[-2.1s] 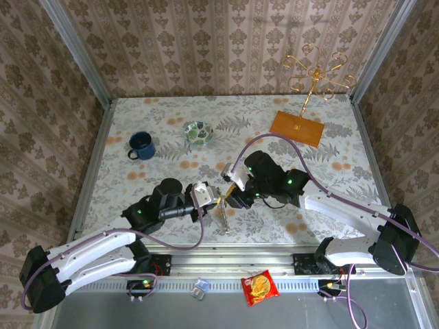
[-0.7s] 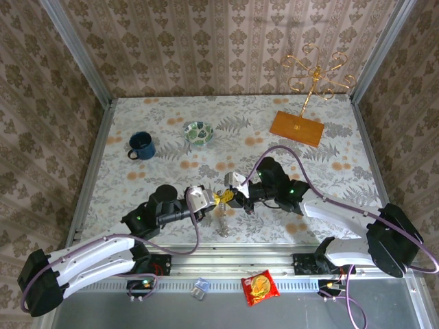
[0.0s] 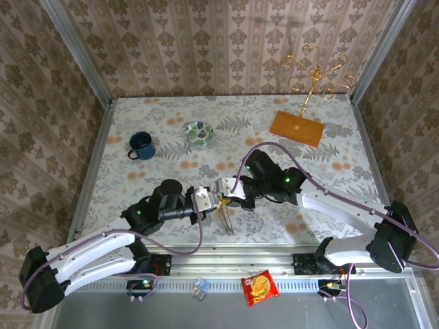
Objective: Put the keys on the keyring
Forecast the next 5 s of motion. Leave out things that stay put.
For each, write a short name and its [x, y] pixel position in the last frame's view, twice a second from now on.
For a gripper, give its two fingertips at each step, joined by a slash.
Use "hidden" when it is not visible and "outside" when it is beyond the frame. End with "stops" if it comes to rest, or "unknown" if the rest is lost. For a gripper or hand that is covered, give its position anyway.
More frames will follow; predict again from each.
robot's right gripper: [223, 202]/[223, 201] [229, 209]/[229, 200] [229, 203]/[230, 199] [228, 201]/[229, 193] [226, 200]/[226, 200] [223, 200]/[223, 200] [231, 200]/[232, 191] [227, 202]/[228, 196] [227, 200]/[227, 200] [227, 203]/[228, 195] [224, 202]/[224, 198]

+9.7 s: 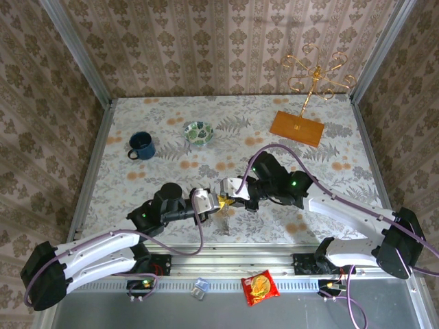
robot's right gripper: [226, 201]/[226, 201] [229, 201]/[229, 200] [231, 200]/[231, 199] [229, 204]/[229, 195] [227, 200]/[227, 200] [227, 199]/[227, 199] [230, 199]/[230, 198] [232, 200]/[233, 198] [232, 200]/[233, 192] [231, 198]/[231, 197] [231, 197]/[231, 196]

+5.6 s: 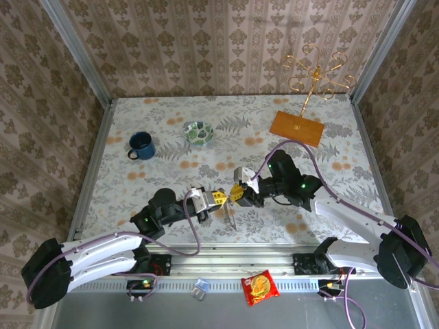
large metal keyring plate: [228, 211] [227, 209] [225, 207] [225, 205] [228, 204] [226, 206] [233, 206] [202, 204] [187, 208] [208, 211] [221, 212]
robot's left gripper: [226, 197]/[226, 197] [227, 195]/[228, 196] [226, 194]/[226, 195] [226, 193]/[226, 194] [225, 192]/[225, 193] [224, 195]/[224, 196] [214, 181]/[222, 195] [163, 158]/[181, 164] [147, 160]/[166, 161] stops
robot's right gripper: [231, 198]/[231, 193] [229, 198]/[229, 193] [233, 201]/[234, 192] [226, 203]/[228, 194] [229, 196]/[229, 196] [232, 194]/[232, 193] [236, 191]/[236, 190] [206, 197]/[206, 196] [196, 191]/[196, 190] [230, 197]/[231, 196] [253, 208]/[253, 204]

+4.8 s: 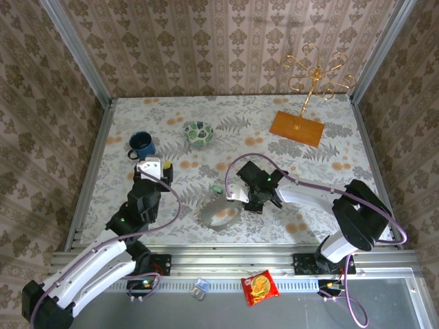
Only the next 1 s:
robot's left gripper: [147, 161]/[165, 161] [139, 158]/[167, 159] [131, 160]/[157, 159]
robot's right gripper: [246, 204]/[246, 203] [256, 198]/[260, 185] [290, 164]/[306, 161]

